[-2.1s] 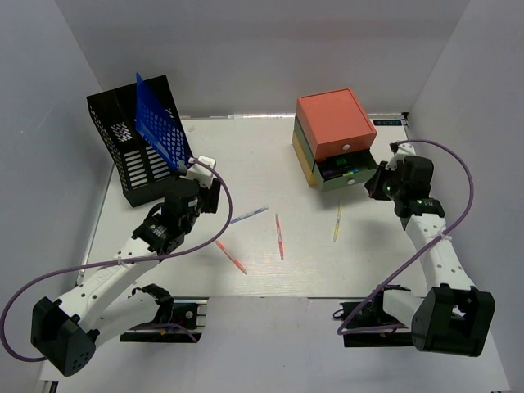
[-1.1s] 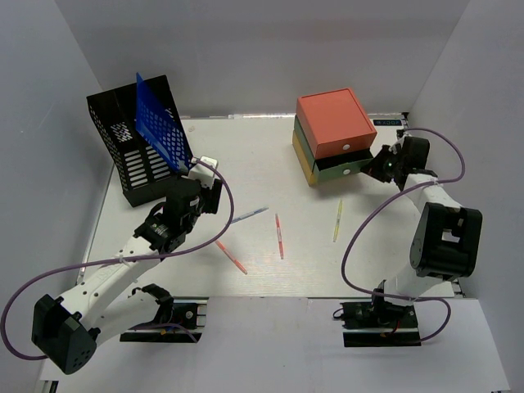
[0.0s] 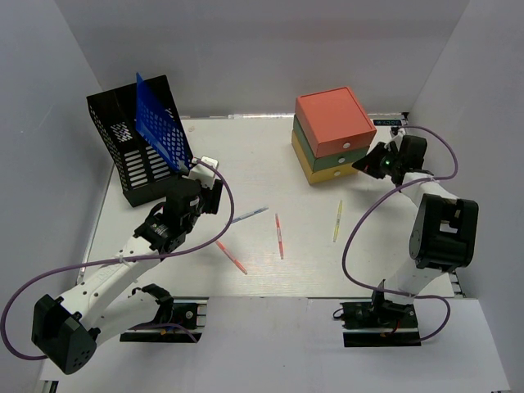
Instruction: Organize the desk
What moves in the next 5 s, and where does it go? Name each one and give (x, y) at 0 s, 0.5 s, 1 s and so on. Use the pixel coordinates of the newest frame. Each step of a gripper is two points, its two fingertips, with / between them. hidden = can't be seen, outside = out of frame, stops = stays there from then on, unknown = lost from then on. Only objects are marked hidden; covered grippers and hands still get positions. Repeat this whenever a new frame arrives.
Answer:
yellow drawer: (328, 156) (328, 156) (328, 156) (328, 156) (328, 156) (329, 155) (330, 159) (335, 170) stops
robot's right gripper: (354, 164)/(354, 164) (344, 172)/(350, 175) (339, 175)/(345, 178) (333, 178)/(339, 182) (333, 174)/(337, 178) (334, 171)/(337, 173) (336, 176)/(338, 177) (339, 188)/(344, 191) (346, 189)/(358, 191) (345, 204)/(349, 203) (334, 222)/(344, 219)

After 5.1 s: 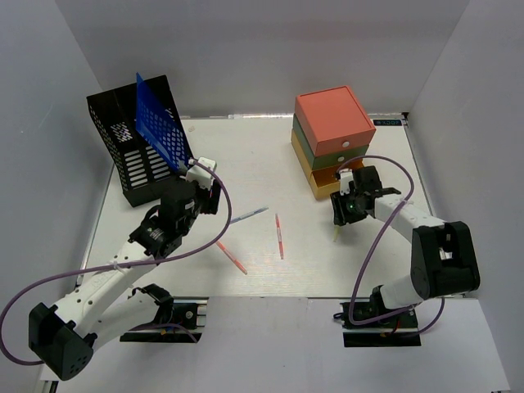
yellow pen: (337, 221) (341, 221) (339, 221) (335, 208) (337, 184) hidden hidden hidden hidden hidden hidden
robot's left gripper: (196, 182)/(216, 189) (196, 182)/(216, 189) (196, 182)/(216, 189) (197, 184)/(217, 191) (198, 186)/(218, 194) (200, 187)/(220, 195) (201, 187)/(221, 195) (201, 187)/(221, 195) (225, 198)/(225, 198) (225, 229)/(234, 227) (223, 252)/(234, 247)
robot's right gripper: (335, 222)/(345, 219) (336, 222)/(343, 219) (338, 223)/(339, 223) (331, 208)/(331, 207) (341, 173)/(341, 172) (342, 172)/(342, 171) (341, 171)/(341, 170) (341, 173)/(341, 168) (334, 173)/(335, 172) (316, 204)/(323, 199) (321, 199)/(332, 194)

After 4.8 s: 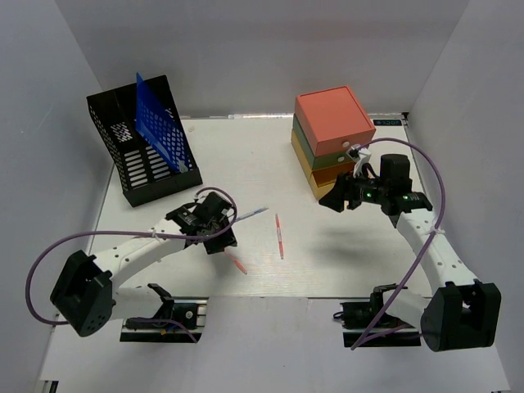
orange pen: (231, 256) (231, 256) (231, 256) (229, 258) (228, 259) (275, 193) (309, 179) (338, 168) hidden hidden hidden
robot's left gripper: (224, 248)/(235, 244) (225, 256)/(235, 250) (224, 259)/(234, 254) (227, 257)/(231, 255) (226, 246)/(227, 245) (282, 193)/(283, 193) (331, 172)/(332, 173) (344, 166)/(345, 167) (339, 159)/(345, 172) (302, 149)/(302, 149) (210, 191)/(228, 198)
robot's right gripper: (319, 200)/(330, 195) (323, 199)/(334, 194) (327, 197)/(338, 193) (330, 196)/(341, 192) (338, 193)/(341, 192) (357, 187)/(357, 187) (366, 185)/(366, 185) (368, 184)/(368, 184) (364, 189)/(364, 188) (340, 201)/(340, 201) (294, 228)/(299, 220)

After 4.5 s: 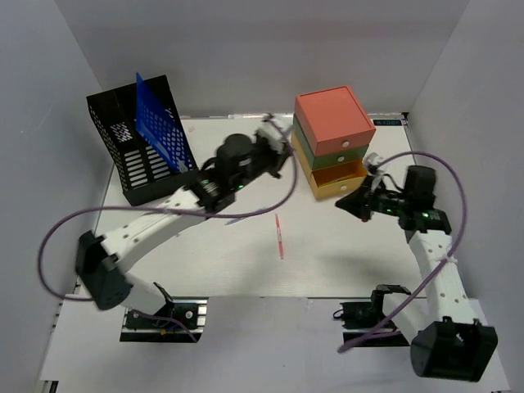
pink pen: (279, 237) (279, 237) (279, 237) (283, 234) (289, 228) (306, 192) hidden hidden hidden hidden hidden
robot's left gripper: (293, 149)/(293, 149) (207, 190)/(225, 197) (186, 184)/(206, 188) (183, 183)/(203, 187) (183, 184)/(203, 188) (185, 184)/(205, 189) (186, 184)/(206, 190) (187, 185)/(206, 190) (192, 186)/(210, 192) (242, 212)/(242, 212) (258, 205)/(268, 215)
robot's right gripper: (335, 202)/(335, 202) (293, 228)/(300, 219) (277, 230)/(287, 223) (278, 231)/(285, 227) (286, 225)/(286, 225) (302, 187)/(302, 187) (321, 167)/(321, 167) (333, 167)/(333, 167) (335, 174)/(334, 166) (314, 195)/(314, 195) (316, 200)/(322, 193)

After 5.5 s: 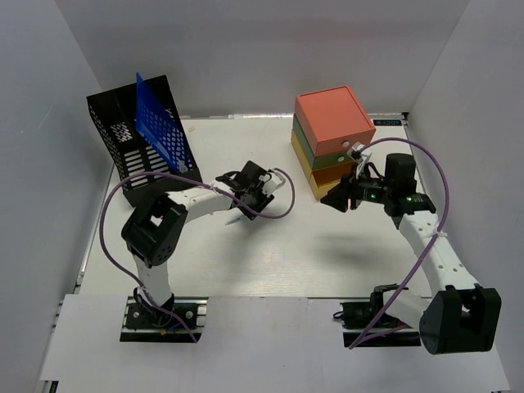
yellow drawer: (335, 170) (335, 170) (335, 170) (335, 170) (335, 170) (335, 170) (335, 170) (335, 170) (334, 168) (331, 160) (328, 156)
blue pen: (247, 216) (248, 218) (284, 194) (327, 169) (339, 165) hidden hidden hidden hidden hidden hidden
robot's left gripper: (250, 207)/(256, 215) (253, 213)/(253, 214) (291, 189)/(292, 189) (332, 165)/(332, 166) (344, 162)/(345, 163) (342, 160)/(349, 172) (289, 157)/(302, 171) (222, 199)/(239, 212) (211, 193)/(231, 206) stops
robot's right gripper: (321, 199)/(327, 192) (326, 197)/(332, 191) (354, 183)/(354, 183) (377, 176)/(377, 176) (375, 176)/(375, 176) (373, 178)/(373, 178) (361, 184)/(361, 183) (359, 190)/(359, 190) (354, 184)/(354, 184) (346, 176)/(346, 176) (343, 169)/(343, 169)

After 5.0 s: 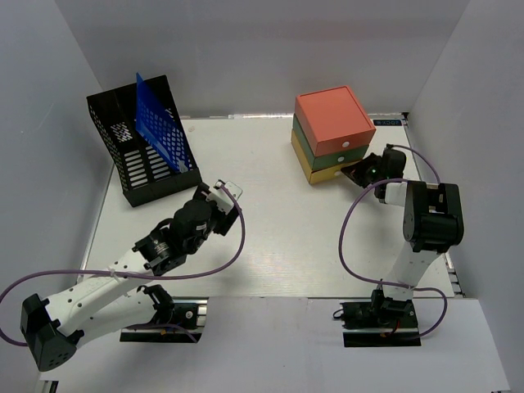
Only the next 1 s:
robot's right gripper: (343, 169)/(343, 169) (345, 174)/(345, 174) (348, 165)/(367, 165)

